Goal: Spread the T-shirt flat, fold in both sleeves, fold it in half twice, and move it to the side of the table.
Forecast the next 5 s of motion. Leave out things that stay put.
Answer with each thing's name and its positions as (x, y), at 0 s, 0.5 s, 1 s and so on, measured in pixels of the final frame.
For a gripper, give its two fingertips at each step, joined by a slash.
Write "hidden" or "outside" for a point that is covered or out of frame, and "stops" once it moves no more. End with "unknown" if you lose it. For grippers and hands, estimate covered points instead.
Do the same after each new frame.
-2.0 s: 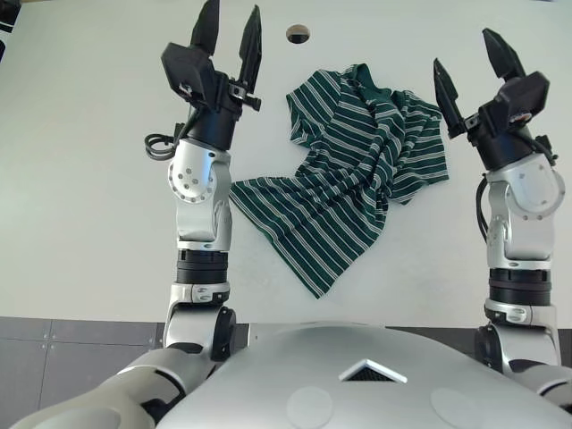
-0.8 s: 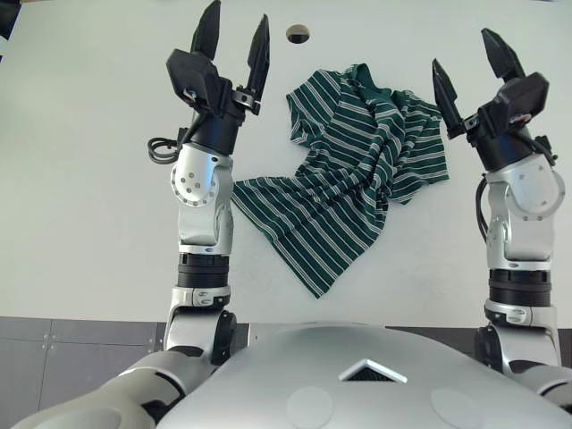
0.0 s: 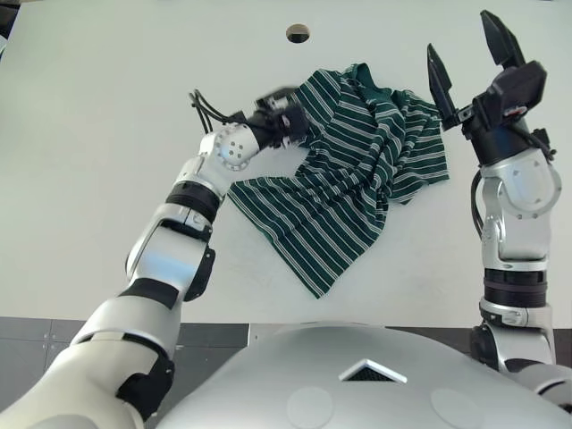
green striped T-shirt: (349, 171) (307, 163) (284, 163) (283, 161) (310, 178) (332, 191) (332, 191) (332, 191) (330, 189) (331, 189) (339, 192)
left gripper: (301, 95)/(312, 128) (214, 85)/(229, 122) (153, 52)/(184, 85) outside outside (182, 101)/(212, 116) (203, 146)/(215, 144) (220, 146)/(225, 149) (211, 135)/(217, 139) (229, 122)/(234, 127) (278, 131)/(283, 135)
right gripper: (483, 10)/(430, 43) (445, 7)/(396, 48) (334, 136)/(322, 173) (314, 202)/(308, 235) (357, 201)/(355, 239) (397, 186)/(394, 227) (424, 109)/(404, 150) (469, 74)/(439, 102) (470, 76)/(439, 100) stops

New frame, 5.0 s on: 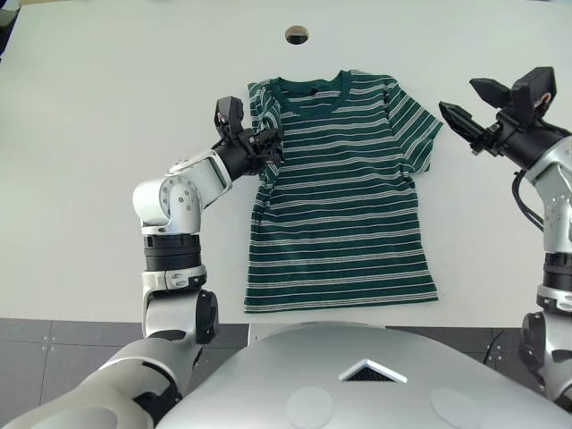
left gripper: (278, 131)/(283, 135) (278, 114)/(293, 114) (271, 83)/(293, 85) (267, 81)/(290, 81) (263, 78)/(287, 77) (255, 98)/(277, 101) (242, 152)/(257, 167) (229, 205)/(237, 233) (236, 242)/(235, 274) (257, 269)/(246, 299) (266, 279)/(261, 295)
right gripper: (470, 80)/(439, 103) (455, 121)/(423, 140) (421, 117)/(416, 122) (406, 117)/(401, 122) (391, 117)/(386, 122) (393, 134)/(389, 140) (421, 177)/(417, 187) (448, 219)/(446, 233) (446, 248)/(448, 266) (425, 267)/(431, 289) (422, 274)/(425, 287)

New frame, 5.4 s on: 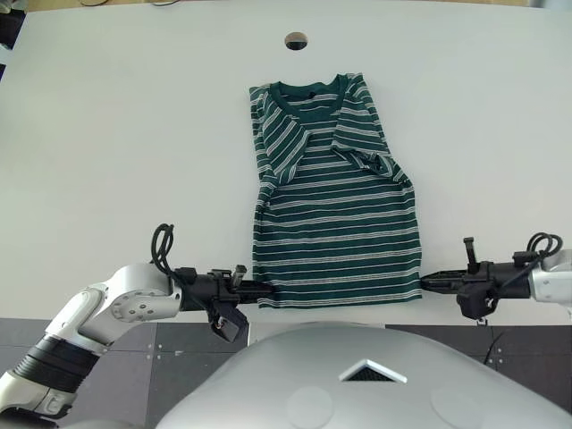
green striped T-shirt: (333, 198) (333, 198) (333, 198) (326, 192) (320, 186) (315, 179) (314, 169) (313, 158) (322, 156) (313, 173) (313, 173)
left gripper: (273, 287)/(273, 291) (276, 284)/(274, 289) (279, 281)/(276, 285) (260, 241)/(259, 247) (242, 201)/(241, 209) (231, 165)/(232, 177) (254, 146)/(256, 170) (276, 128)/(281, 164) (274, 145)/(271, 154) (282, 81)/(271, 92) (258, 190)/(252, 217)
right gripper: (419, 280)/(420, 285) (425, 273)/(431, 293) (412, 279)/(421, 295) (412, 238)/(418, 252) (411, 198)/(415, 208) (407, 158)/(407, 169) (385, 121)/(380, 147) (363, 85)/(353, 125) (356, 169)/(362, 200) (333, 179)/(340, 216) (378, 192)/(386, 232)

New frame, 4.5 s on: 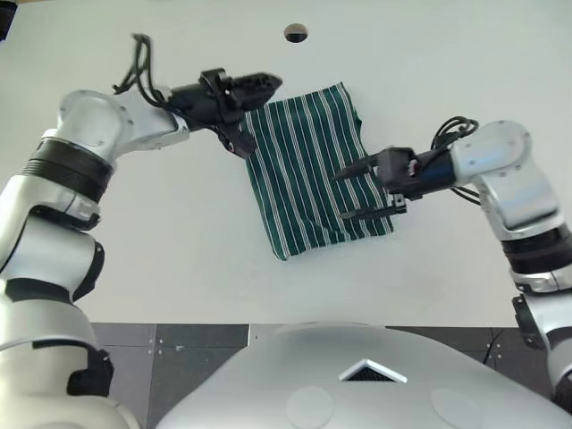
green striped T-shirt: (313, 173) (313, 173) (313, 173) (313, 173) (317, 188) (323, 213) (329, 238) (315, 217) (301, 203) (335, 186) (403, 163)
left gripper: (282, 81)/(271, 92) (258, 190)/(252, 217) (267, 219)/(264, 250) (283, 201)/(280, 230) (288, 214)/(284, 237) (293, 245)/(289, 260) (299, 275)/(294, 283) (266, 243)/(265, 253) (238, 202)/(245, 217) (213, 154)/(226, 169) (187, 105)/(206, 114)
right gripper: (333, 179)/(340, 216) (378, 192)/(386, 232) (378, 182)/(386, 220) (358, 174)/(369, 206) (359, 190)/(370, 211) (367, 212)/(377, 224) (375, 235)/(383, 237) (352, 202)/(360, 205) (334, 161)/(341, 183) outside outside

